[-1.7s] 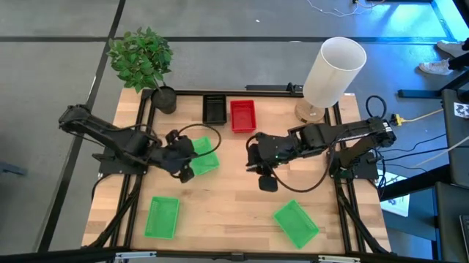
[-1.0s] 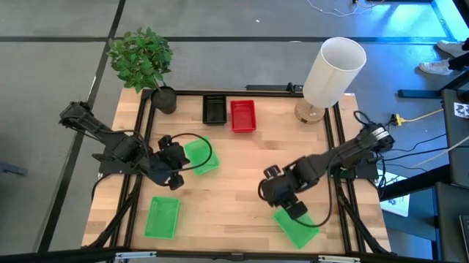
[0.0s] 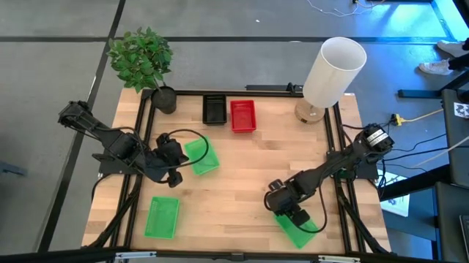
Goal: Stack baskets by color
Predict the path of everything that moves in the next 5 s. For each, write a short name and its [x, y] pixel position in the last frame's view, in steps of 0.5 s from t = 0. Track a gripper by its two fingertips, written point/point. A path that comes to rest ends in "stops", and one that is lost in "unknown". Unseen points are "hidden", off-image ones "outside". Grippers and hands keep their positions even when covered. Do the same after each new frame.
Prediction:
green plastic basket: [296, 224] [270, 213] [239, 172] [215, 155] [205, 156] [215, 157] [219, 160] stops
green plastic basket: [202, 156] [202, 156] [202, 156] [202, 156] [204, 157] [214, 160] [219, 162] stops
robot's left gripper: [189, 159]/[189, 159] [189, 159]/[189, 159] [189, 159]/[189, 159] [186, 149]/[186, 149] [183, 144]/[183, 144] [183, 144]/[183, 144] [183, 144]/[183, 144] [183, 144]/[183, 144] [182, 144]/[182, 144] stops
robot's right gripper: [285, 214]/[280, 207] [265, 200]/[265, 200] [232, 153]/[232, 153] [204, 140]/[204, 140] [195, 140]/[195, 140] [207, 141]/[207, 141] [211, 146]/[210, 145] [208, 148]/[207, 145] [208, 144]/[208, 143] [209, 148]/[209, 148] [206, 149]/[206, 149]

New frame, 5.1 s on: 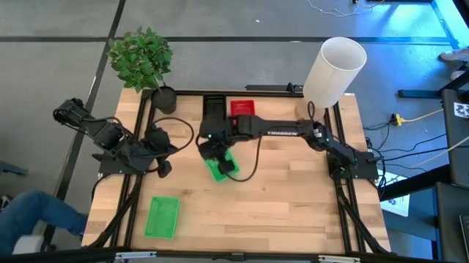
green plastic basket: [162, 217] [162, 217] [162, 217] [162, 217] [162, 217] [162, 216] [164, 214] [172, 207] [188, 194] [205, 176] [218, 161]
robot's left gripper: [179, 150]/[179, 150] [165, 179]/[165, 179] [164, 183]/[164, 188] [167, 191]/[165, 196] [172, 196]/[171, 201] [173, 199]/[172, 204] [172, 195]/[172, 199] [176, 194]/[176, 194] [194, 172]/[194, 172] [212, 148]/[212, 148] [213, 146]/[213, 146]
robot's right gripper: [205, 158]/[205, 158] [200, 174]/[199, 173] [209, 183]/[208, 181] [226, 193]/[225, 191] [231, 199]/[229, 197] [231, 195]/[230, 193] [230, 193]/[229, 191] [231, 191]/[230, 188] [247, 182]/[246, 179] [264, 169]/[263, 166] [266, 164]/[265, 161]

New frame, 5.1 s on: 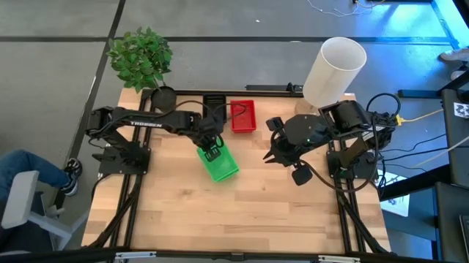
green plastic basket: [218, 161] [216, 161] [219, 161] [219, 161] [220, 161] [221, 162] [221, 163] [221, 163] [221, 164] [223, 162] [227, 157]
robot's left gripper: [213, 146]/[213, 146] [211, 146]/[211, 146] [215, 145]/[216, 145] [216, 146]/[216, 146] [215, 143]/[216, 146] [212, 137]/[214, 141] [215, 144]/[216, 144] [213, 149]/[213, 149] [226, 165]/[226, 165] [229, 159]/[229, 159] [235, 148]/[235, 148]

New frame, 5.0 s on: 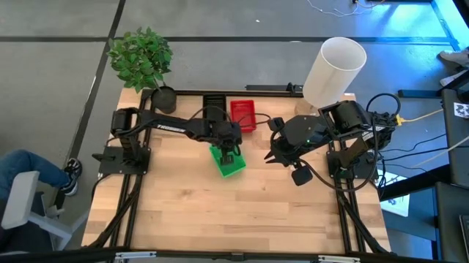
robot's left gripper: [235, 148]/[235, 148] [219, 144]/[219, 144] [191, 142]/[191, 142] [172, 139]/[172, 139] [172, 151]/[172, 151] [168, 162]/[168, 162] [154, 165]/[154, 165] [164, 170]/[164, 170] [171, 177]/[171, 177] stops
robot's right gripper: [267, 162]/[265, 160] [270, 155]/[270, 155] [303, 149]/[303, 149] [314, 144]/[314, 144] [317, 144]/[317, 144] [318, 145]/[318, 145] [322, 146]/[322, 146] [317, 149]/[317, 149] [304, 161]/[304, 161] [299, 165]/[298, 165] [298, 165]/[298, 164]

